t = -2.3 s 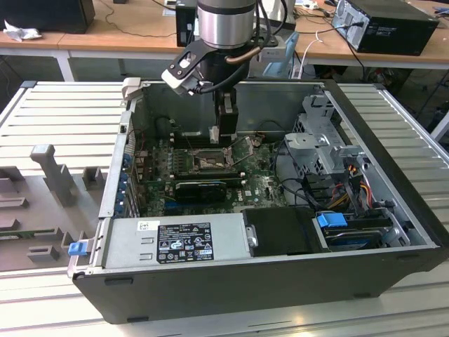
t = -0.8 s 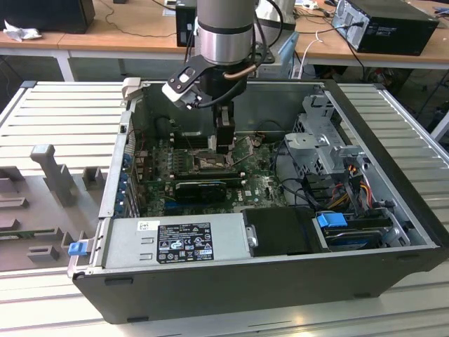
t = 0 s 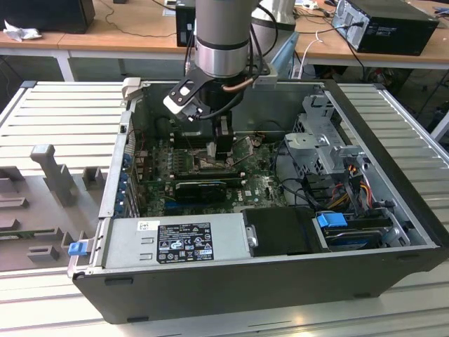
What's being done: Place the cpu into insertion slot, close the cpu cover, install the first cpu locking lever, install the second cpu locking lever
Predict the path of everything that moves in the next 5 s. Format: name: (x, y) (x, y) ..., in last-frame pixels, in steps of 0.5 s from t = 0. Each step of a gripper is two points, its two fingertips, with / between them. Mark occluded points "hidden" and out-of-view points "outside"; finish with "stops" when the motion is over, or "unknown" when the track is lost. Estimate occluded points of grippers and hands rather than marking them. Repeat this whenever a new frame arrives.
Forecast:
square silver CPU: (220, 150) (218, 151) (218, 152) (217, 154) (215, 155) (213, 157) stops
gripper: (221, 160)/(218, 145) (219, 161)/(217, 146) (218, 162)/(216, 148) (217, 162)/(214, 148) (214, 164)/(212, 149) (213, 166)/(211, 151) (212, 167)/(210, 153) stops

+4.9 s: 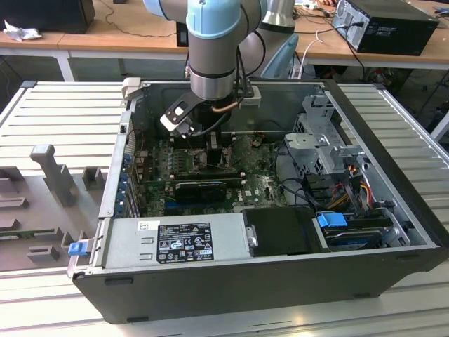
gripper: (212, 169)/(210, 155) (212, 169)/(210, 152) (212, 162)/(211, 154) (212, 158)/(212, 157) (212, 156)/(212, 156) (212, 155)/(212, 154) (212, 153)/(212, 153) stops

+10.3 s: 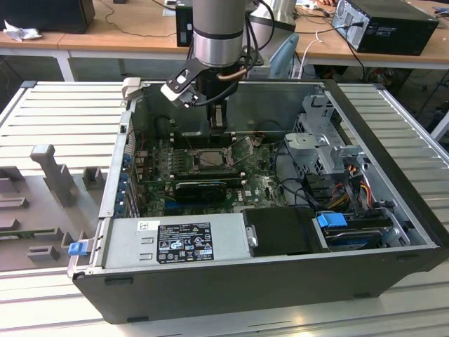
gripper: (215, 143)/(215, 143) (215, 142)/(215, 141) (219, 141)/(219, 140) (221, 141)/(221, 140) (223, 141)/(223, 140) (226, 141)/(226, 140) (230, 140)/(230, 140) (232, 140)/(232, 140) (234, 140)/(234, 140) (236, 140)/(236, 140) (237, 140)/(237, 140)

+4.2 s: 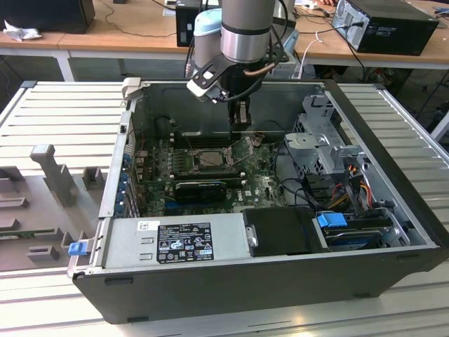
gripper: (235, 140)/(235, 140) (236, 140)/(236, 140) (238, 140)/(238, 140) (240, 140)/(240, 140) (245, 140)/(245, 140) (250, 141)/(250, 141) (254, 142)/(254, 141) (257, 143)/(257, 142) (261, 146)/(261, 146) (259, 148)/(259, 148) (257, 149)/(257, 149)

